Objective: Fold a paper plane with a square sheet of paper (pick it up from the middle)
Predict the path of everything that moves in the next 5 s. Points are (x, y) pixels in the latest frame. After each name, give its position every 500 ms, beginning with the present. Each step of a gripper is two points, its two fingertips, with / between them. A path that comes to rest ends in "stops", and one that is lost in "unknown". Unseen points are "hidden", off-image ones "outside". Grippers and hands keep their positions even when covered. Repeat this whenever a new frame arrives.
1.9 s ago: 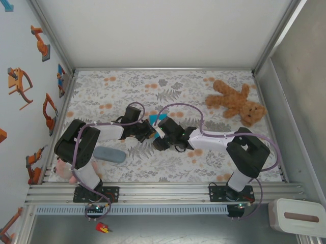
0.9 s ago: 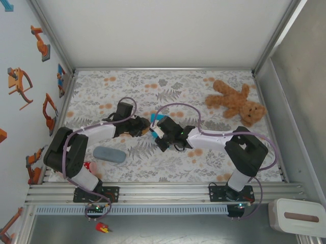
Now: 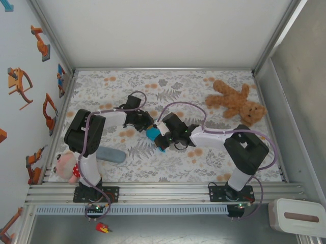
robot's left gripper: (154, 126)/(155, 125) (154, 127)/(155, 127) (155, 127)/(155, 127) (155, 127)/(155, 127) (156, 127)/(156, 127) (156, 127)/(156, 127) (155, 127)/(155, 127) (146, 128)/(148, 127) (154, 135)/(154, 135) (155, 137)/(155, 137) (155, 139)/(155, 138)

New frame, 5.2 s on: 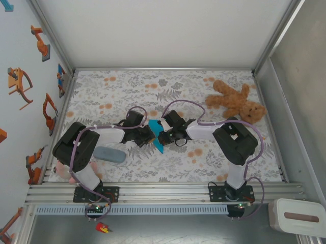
robot's left gripper: (155, 139)/(155, 138) (151, 126)/(152, 126) (154, 127)/(154, 126) (154, 127)/(154, 126) (152, 126)/(153, 125) (155, 135)/(156, 135) (156, 138)/(157, 137) (155, 140)/(155, 140) (155, 140)/(155, 140) (157, 139)/(157, 139) (160, 138)/(160, 138)
robot's right gripper: (159, 141)/(160, 141) (159, 141)/(159, 140) (160, 140)/(160, 140) (160, 140)/(160, 140) (161, 140)/(161, 140) (161, 140)/(161, 140) (161, 140)/(161, 140) (161, 140)/(161, 140) (161, 140)/(161, 140) (165, 131)/(169, 131) (164, 137)/(164, 137)

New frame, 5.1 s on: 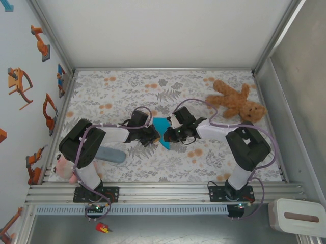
robot's right gripper: (164, 140)/(164, 140) (162, 143)/(163, 143) (161, 144)/(161, 144) (161, 146)/(161, 146) (163, 146)/(163, 147) (165, 147)/(165, 147) (165, 148)/(165, 148) (165, 150)/(165, 150) (165, 150)/(165, 150) (165, 152)/(166, 152) (166, 153)/(167, 153)

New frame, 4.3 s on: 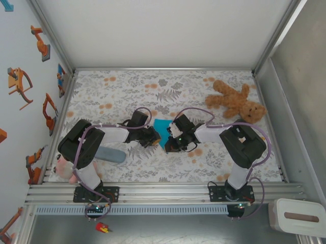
robot's left gripper: (159, 141)/(160, 140) (159, 141)/(160, 140) (159, 141)/(160, 140) (159, 141)/(160, 140) (160, 139)/(161, 139) (161, 137)/(162, 136) (154, 133)/(155, 132) (147, 126)/(148, 126) (159, 137)/(160, 137) stops
robot's right gripper: (165, 151)/(165, 151) (166, 153)/(166, 153) (167, 152)/(167, 152) (164, 147)/(164, 147) (166, 148)/(166, 148) (166, 148)/(166, 148) (167, 147)/(167, 147) (169, 148)/(169, 148) (169, 148)/(169, 148) (169, 149)/(169, 149) (173, 154)/(173, 154)

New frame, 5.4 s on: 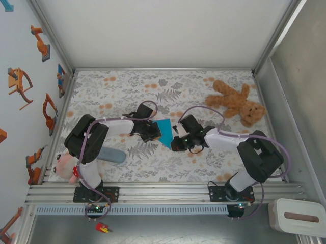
robot's left gripper: (160, 137)/(160, 137) (160, 137)/(160, 137) (160, 137)/(160, 137) (161, 132)/(164, 130) (154, 137)/(159, 133) (155, 137)/(160, 132) (158, 136)/(162, 133) (159, 135)/(163, 132) (160, 136)/(162, 135) (160, 134)/(161, 134) (160, 132)/(160, 132)
robot's right gripper: (171, 148)/(171, 148) (171, 149)/(171, 149) (175, 154)/(175, 154) (171, 141)/(172, 141) (170, 141)/(171, 141) (170, 142)/(172, 142) (171, 141)/(171, 142) (171, 141)/(171, 141) (170, 141)/(171, 141) (173, 135)/(179, 135) (168, 135)/(173, 133)

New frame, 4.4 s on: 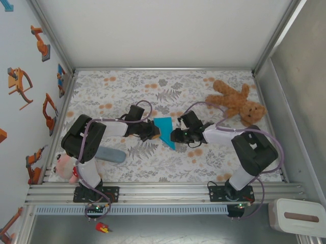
blue folded paper: (165, 131) (163, 128) (162, 126) (161, 125) (161, 126) (161, 127) (160, 128) (157, 129) (154, 131) stops
robot's left gripper: (161, 135)/(161, 135) (159, 133)/(160, 133) (160, 131)/(160, 131) (160, 132)/(160, 132) (159, 132)/(159, 132) (159, 132)/(159, 131) (158, 131)/(159, 130) (146, 126)/(149, 122) (146, 133)/(149, 128) (151, 134)/(155, 130) (153, 135)/(157, 131)
robot's right gripper: (171, 138)/(176, 139) (170, 134)/(176, 132) (165, 137)/(169, 134) (163, 139)/(168, 136) (163, 134)/(168, 131) (163, 138)/(167, 135) (164, 137)/(166, 135) (163, 138)/(163, 137) stops

